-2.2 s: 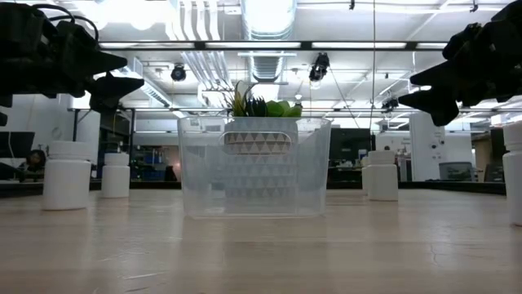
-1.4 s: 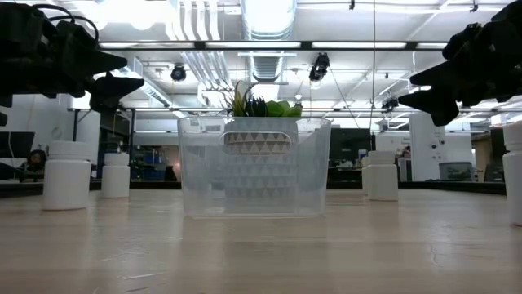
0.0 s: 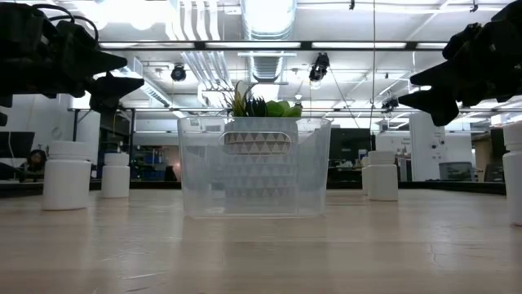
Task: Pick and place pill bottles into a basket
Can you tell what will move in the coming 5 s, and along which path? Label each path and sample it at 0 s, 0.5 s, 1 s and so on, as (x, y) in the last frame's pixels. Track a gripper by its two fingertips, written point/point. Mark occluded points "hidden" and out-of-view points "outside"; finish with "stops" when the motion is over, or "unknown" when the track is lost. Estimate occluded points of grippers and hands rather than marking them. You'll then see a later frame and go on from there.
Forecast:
robot's right gripper: (411, 82)/(399, 100) (411, 82)/(399, 100) (411, 82)/(399, 100) (410, 82)/(399, 100) (410, 82)/(399, 100) (405, 56)/(398, 88) (396, 63)/(395, 93) (397, 53)/(395, 84) outside outside outside

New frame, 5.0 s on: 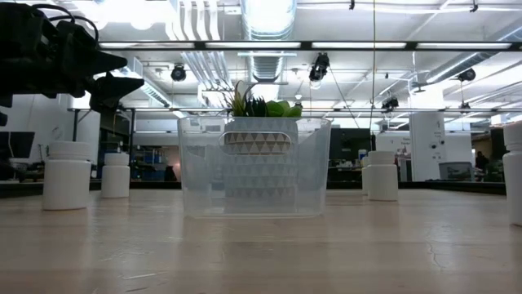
white pill bottle: (519, 173) (519, 173) (519, 173) (519, 173) (519, 173) (519, 173) (519, 173) (519, 173) (519, 173) (517, 170) (496, 130)
robot's right gripper: outside outside outside outside outside/(464, 49) outside/(474, 73) outside/(462, 84) outside/(479, 137) outside/(479, 154) outside/(499, 162) outside/(491, 124)

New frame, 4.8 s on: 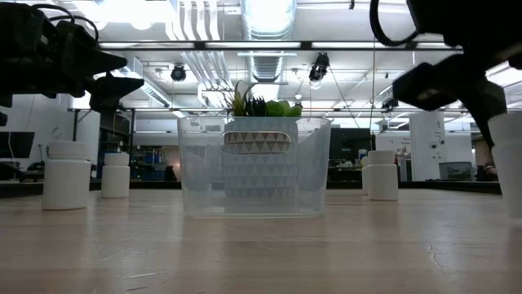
white pill bottle: (515, 164) (467, 80) (371, 62) (303, 65) (285, 84) (287, 114) (290, 144) (293, 168) (299, 169) (303, 170) (303, 171)
robot's right gripper: outside/(507, 150) (479, 57)/(444, 77) (380, 43)/(364, 58) (314, 47)/(302, 59) (295, 67)/(284, 77) (292, 99)/(282, 106) (299, 135)/(288, 140) (304, 146)/(290, 149) (310, 146)/(288, 150) (306, 129)/(281, 137) (292, 62)/(270, 81)

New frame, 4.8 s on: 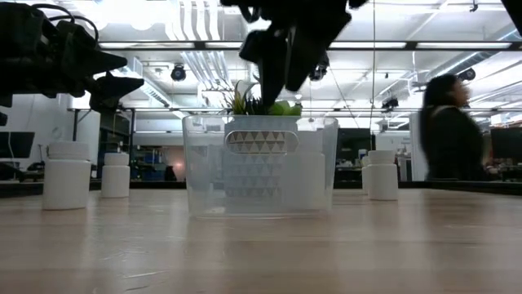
white pill bottle: (383, 176) (383, 176) (383, 176) (383, 176) (383, 176) (383, 176) (383, 176) (381, 176) (362, 138) (334, 89) (300, 73)
robot's right gripper: (292, 90)/(270, 103) (302, 33)/(280, 57) (349, 52)/(328, 71) (379, 93)/(360, 105) (385, 128)/(365, 135) (384, 146)/(364, 151) (387, 158)/(367, 161) (381, 159)/(369, 161) (366, 127)/(356, 130) (338, 71)/(331, 77) (302, 46)/(294, 55)

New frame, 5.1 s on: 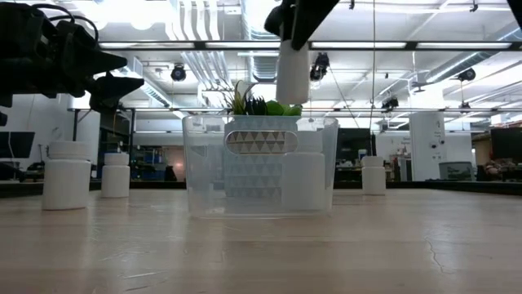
white pill bottle: (293, 72) (281, 104) (288, 150) (289, 163) (291, 169) stops
robot's right gripper: (296, 50)/(287, 59) (284, 81)/(275, 88) (291, 123)/(282, 127) (288, 133)/(279, 136) (294, 139)/(285, 140) (298, 137)/(285, 140) (294, 125)/(281, 130) (298, 106)/(287, 117) (324, 91)/(313, 105) (345, 103)/(335, 114) (372, 103)/(357, 112)

